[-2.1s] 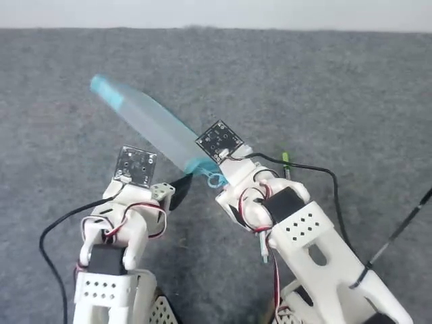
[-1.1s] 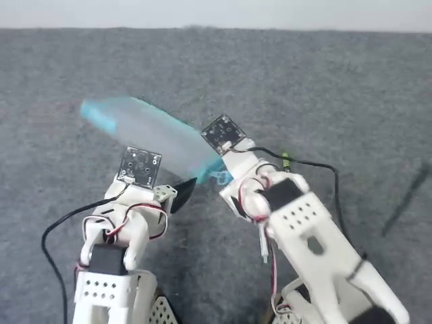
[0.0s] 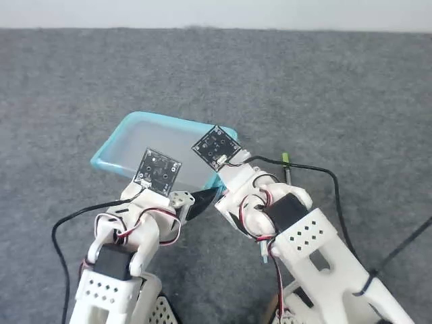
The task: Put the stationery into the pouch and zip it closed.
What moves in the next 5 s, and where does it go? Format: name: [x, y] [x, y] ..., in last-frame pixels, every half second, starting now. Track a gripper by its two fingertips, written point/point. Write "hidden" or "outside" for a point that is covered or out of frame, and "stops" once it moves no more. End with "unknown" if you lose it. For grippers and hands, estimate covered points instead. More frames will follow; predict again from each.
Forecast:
blue-trimmed mesh zipper pouch: [165, 151] [165, 151] [168, 139] [171, 127] [172, 119] [173, 115] [173, 114] [172, 136] [175, 150] stops
left gripper: [167, 165]/[219, 188] [168, 166]/[217, 188] [158, 164]/[208, 182] [147, 162]/[199, 175] [139, 160]/[191, 170] [133, 160]/[185, 168] [135, 160]/[188, 170] [150, 161]/[203, 177] [153, 161]/[205, 182] [156, 162]/[207, 187] [157, 161]/[208, 187]
right gripper: [217, 165]/[222, 161] [221, 161]/[226, 157] [221, 161]/[226, 157] [221, 161]/[226, 157] [220, 160]/[225, 156] [218, 158]/[222, 154] [218, 157]/[222, 153] [217, 164]/[224, 158] [214, 163]/[226, 155] [215, 158]/[226, 150] [215, 155]/[223, 149]

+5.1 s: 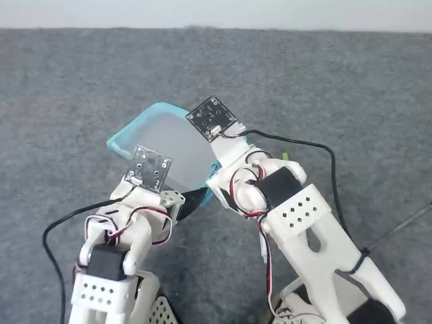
blue-trimmed mesh zipper pouch: [177, 153] [176, 151] [184, 136] [213, 135] [234, 141] [233, 143] [206, 142] [182, 141] [169, 142] stops
left gripper: [157, 161]/[208, 187] [162, 163]/[210, 187] [142, 159]/[196, 174] [140, 159]/[190, 173] [161, 148]/[192, 172] [167, 149]/[191, 173] [152, 154]/[162, 161] [130, 159]/[138, 162] [121, 164]/[128, 166] stops
right gripper: [215, 154]/[223, 148] [217, 153]/[223, 148] [220, 155]/[225, 151] [194, 183]/[198, 178] [191, 191]/[195, 186] [192, 197]/[197, 192] [211, 187]/[220, 180] [249, 179]/[266, 169] [273, 184]/[294, 175] [282, 194]/[301, 188] [291, 205]/[308, 201]

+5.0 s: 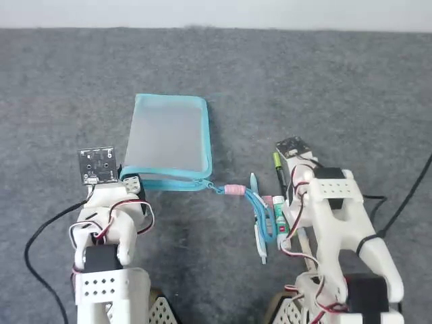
blue-trimmed mesh zipper pouch: [169, 142] [169, 142] [169, 142] [169, 142] [176, 140] [191, 138] [204, 139] [212, 138] [203, 131] [211, 136] [211, 136]
white pen: [302, 233] [302, 208] [296, 204] [300, 202] [306, 198] [280, 202] [249, 197] [229, 178] [203, 147] [196, 132] [205, 121]
left gripper: [121, 164]/[128, 166] [121, 164]/[128, 166] [121, 164]/[128, 166] [121, 164]/[128, 166] [130, 161]/[137, 163] [144, 156]/[151, 158] [160, 154]/[166, 157] [170, 155]/[177, 159] stops
right gripper: [291, 205]/[308, 201] [294, 188]/[305, 185] [289, 193]/[303, 189] [297, 203]/[306, 200] [303, 199]/[311, 196] [276, 203]/[284, 199] [247, 200]/[254, 195] [231, 184]/[238, 179] [212, 158]/[221, 151] [207, 144]/[225, 135] [256, 182]/[275, 175]

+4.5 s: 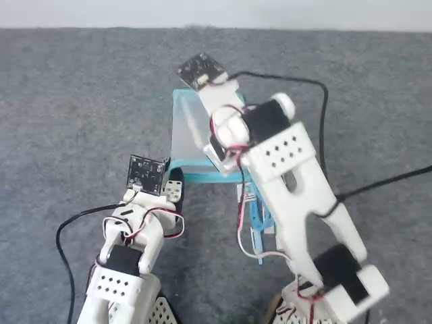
white pen: [196, 132] [205, 121] [210, 115] [210, 115] [210, 115] [210, 115] [210, 115] [210, 115] [209, 115] [207, 115] [205, 114]
green and black marker: hidden [286, 193] [286, 193] [286, 193] [286, 194] [299, 185] [285, 191] [251, 195] [237, 172] [216, 153] [195, 133]
right gripper: [207, 144]/[225, 135] [256, 182]/[275, 175] [281, 202]/[299, 196] [279, 207]/[298, 201] [285, 210]/[294, 207] [298, 199]/[307, 197] [286, 204]/[294, 200] [257, 207]/[263, 201] [251, 190]/[259, 184] [250, 183]/[262, 176] [249, 176]/[264, 168]

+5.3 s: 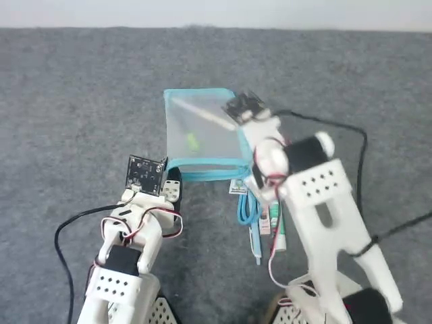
green and white glue stick: [277, 223] [283, 222] [291, 211] [300, 193] [302, 191] [297, 190] [284, 188] [249, 187] [222, 180] [211, 165] [202, 157]
right gripper: [248, 172]/[266, 163] [264, 200]/[282, 192] [280, 206]/[297, 201] [291, 192]/[308, 189] [294, 195]/[311, 192] [292, 199]/[305, 195] [283, 200]/[295, 194] [252, 200]/[262, 193] [225, 192]/[234, 184] [212, 176]/[222, 168] [212, 168]/[224, 160]

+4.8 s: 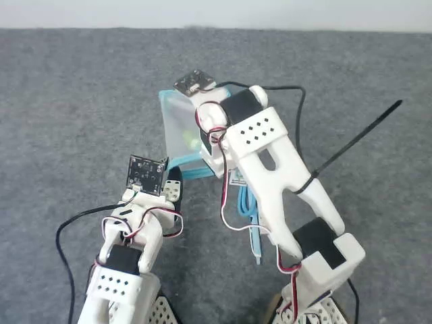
blue-trimmed mesh zipper pouch: [203, 132] [198, 136] [194, 140] [191, 142] [193, 137] [180, 137] stops
white pen: [200, 113] [201, 117] [203, 121] [203, 124] [196, 117] [186, 117] [182, 117] stops
green and black marker: [181, 120] [183, 122] [185, 124] [187, 124] [192, 122] [184, 122] [180, 122] stops
green and white glue stick: [204, 155] [198, 159] [192, 162] [186, 161] [179, 140] [158, 122] [152, 119] stops
small pink eraser: [264, 215] [264, 215] [264, 215] [264, 215] [264, 215] [264, 215] [264, 215] [263, 215] [275, 211] [290, 206] [302, 201]
left gripper: [167, 157]/[174, 160] [155, 157]/[162, 160] [142, 157]/[150, 159] [135, 157]/[142, 159] [147, 157]/[154, 160] [133, 154]/[139, 157] [126, 154]/[133, 157] [125, 154]/[132, 157] [126, 153]/[134, 156] stops
right gripper: [205, 165]/[217, 157] [222, 173]/[235, 165] [238, 180]/[254, 172] [252, 186]/[270, 178] [253, 188]/[270, 180] [254, 189]/[271, 181] [255, 202]/[272, 194] [254, 215]/[270, 207] [265, 211]/[280, 205] [281, 203]/[294, 198] [281, 200]/[293, 196]

